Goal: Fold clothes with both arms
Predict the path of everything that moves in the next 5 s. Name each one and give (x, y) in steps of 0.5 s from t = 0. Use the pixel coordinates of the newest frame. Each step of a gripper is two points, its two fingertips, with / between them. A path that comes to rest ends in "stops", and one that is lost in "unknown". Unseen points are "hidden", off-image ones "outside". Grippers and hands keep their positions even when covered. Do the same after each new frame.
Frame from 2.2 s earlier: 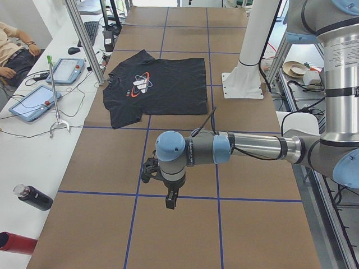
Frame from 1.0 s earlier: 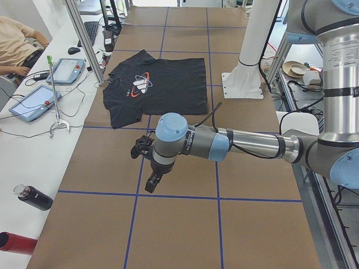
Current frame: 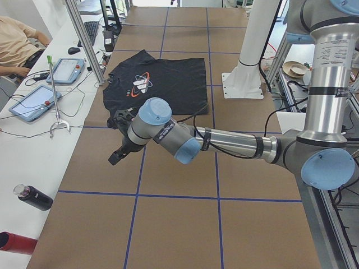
robot's left gripper: (115, 156)/(131, 145) (119, 152)/(135, 141) (122, 149)/(137, 137) (123, 149)/(137, 137) (124, 149)/(138, 137) (123, 150)/(137, 138) (124, 150)/(138, 138) (124, 150)/(138, 138) (124, 150)/(138, 138) (125, 148)/(138, 135) (118, 136)/(128, 123)
robot's right gripper: (166, 13)/(162, 8) (153, 34)/(151, 28) (145, 47)/(145, 42) (145, 53)/(144, 48) (145, 53)/(144, 49) (144, 52)/(143, 50) (141, 50)/(141, 50) (140, 56)/(140, 56) (141, 66)/(141, 66) (140, 68)/(141, 66) (142, 61)/(145, 54)

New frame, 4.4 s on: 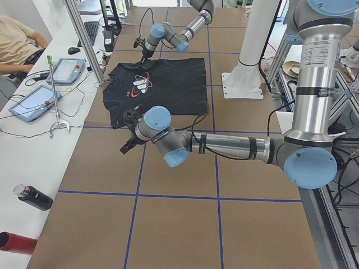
robot's left gripper: (125, 149)/(138, 137) (119, 138)/(130, 125) (113, 130)/(120, 118) (110, 127)/(115, 116) (111, 127)/(114, 117) (111, 128)/(113, 121) (113, 126)/(114, 122) (115, 116)/(115, 116) (121, 103)/(121, 103) (127, 91)/(127, 91) (125, 91)/(125, 91)
robot's right gripper: (140, 68)/(141, 67) (141, 63)/(144, 57) (149, 47)/(149, 40) (156, 33)/(155, 27) stops

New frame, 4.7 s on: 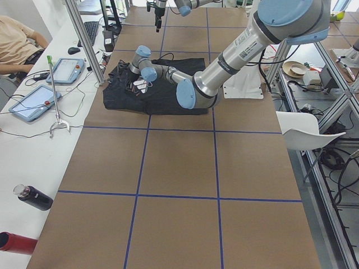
robot's left gripper: (126, 91)/(126, 91) (125, 89)/(125, 87) (135, 87)/(138, 76) (160, 83)/(164, 72) (185, 93)/(186, 82) (196, 106)/(197, 94) (200, 112)/(200, 103) (202, 115)/(201, 106) (203, 114)/(202, 107) stops
robot's right gripper: (157, 32)/(156, 26) (157, 33)/(156, 27) (160, 37)/(160, 32) (171, 44)/(172, 39) (189, 49)/(189, 43) (195, 47)/(195, 42) stops

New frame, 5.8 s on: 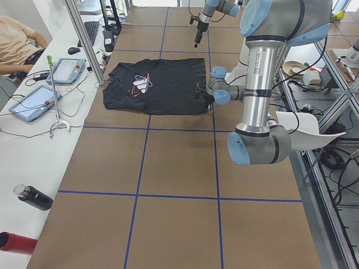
robot's left gripper: (205, 113)/(205, 111) (207, 109)/(206, 109) (207, 107)/(207, 107) (207, 106)/(207, 106) (207, 105)/(207, 105) stops
robot's right gripper: (195, 47)/(195, 42) (195, 47)/(196, 42) (198, 50)/(198, 45) (199, 55)/(199, 50) (202, 58)/(202, 54) (203, 60)/(203, 57) (204, 61)/(204, 58) (204, 60)/(204, 59) (203, 60)/(203, 58) (203, 60)/(203, 58) (202, 57)/(202, 57)

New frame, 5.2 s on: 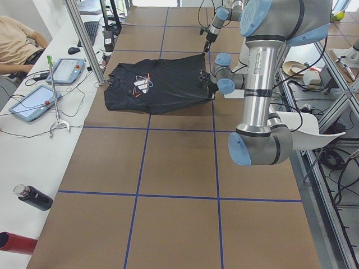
black printed T-shirt: (159, 84) (164, 84) (170, 84) (175, 85) (171, 85) (167, 85) (164, 85) (162, 86) (160, 87) stops
robot's left gripper: (210, 99)/(210, 98) (225, 87)/(225, 86) (229, 84)/(229, 84) (210, 89)/(210, 89) (192, 87)/(192, 87) (176, 86)/(176, 86) (158, 90)/(158, 90) (145, 98)/(145, 98) (139, 105)/(139, 105) (136, 104)/(137, 103) (141, 104)/(146, 96)
robot's right gripper: (204, 54)/(204, 53) (221, 42)/(221, 42) (222, 39)/(222, 39) (203, 44)/(203, 44) (188, 40)/(188, 40) (172, 40)/(172, 40) (162, 41)/(162, 41) (158, 47)/(158, 47) (157, 48)/(157, 48) (156, 48)/(156, 48) (156, 49)/(158, 44)

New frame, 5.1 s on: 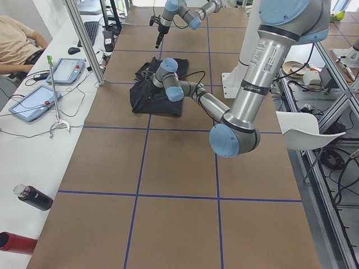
black printed T-shirt: (159, 87) (159, 87) (159, 87) (159, 87) (159, 87) (158, 92) (156, 97) (155, 102) (151, 104) (148, 106) (146, 106)
robot's left gripper: (144, 105)/(150, 95) (163, 107)/(167, 96) (173, 113)/(176, 102) (173, 118)/(176, 108) (174, 115)/(175, 111) (177, 111)/(177, 111) (176, 117)/(176, 116) (149, 131)/(149, 131) (117, 133)/(118, 133) (114, 131)/(121, 124) (120, 132)/(129, 121)
robot's right gripper: (157, 48)/(159, 43) (160, 48)/(162, 42) (161, 48)/(163, 42) (161, 48)/(163, 42) (161, 48)/(163, 42) (161, 49)/(163, 42) (164, 52)/(165, 45) (166, 56)/(168, 50) (168, 57)/(169, 51) (166, 61)/(169, 55) (158, 71)/(162, 66)

